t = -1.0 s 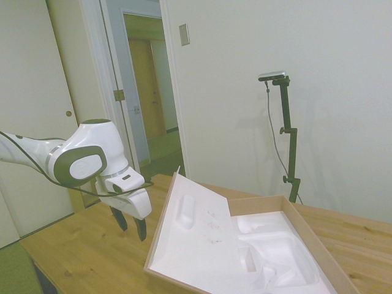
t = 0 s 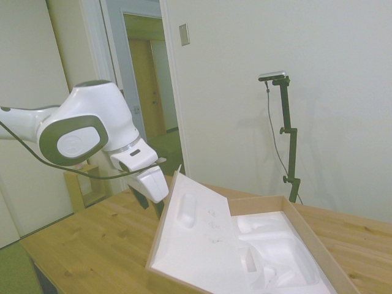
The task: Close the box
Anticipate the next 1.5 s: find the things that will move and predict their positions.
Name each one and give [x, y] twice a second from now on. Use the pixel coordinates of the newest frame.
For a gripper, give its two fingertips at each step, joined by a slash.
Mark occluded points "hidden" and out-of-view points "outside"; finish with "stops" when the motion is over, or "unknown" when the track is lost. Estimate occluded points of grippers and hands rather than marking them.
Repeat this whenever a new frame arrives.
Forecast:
brown cardboard box with hinged lid: [247, 244] [272, 239] [284, 238] [293, 246]
robot gripper: [146, 209]/[162, 221] [186, 181]/[207, 201] [212, 176]/[238, 194] [170, 193]/[189, 210]

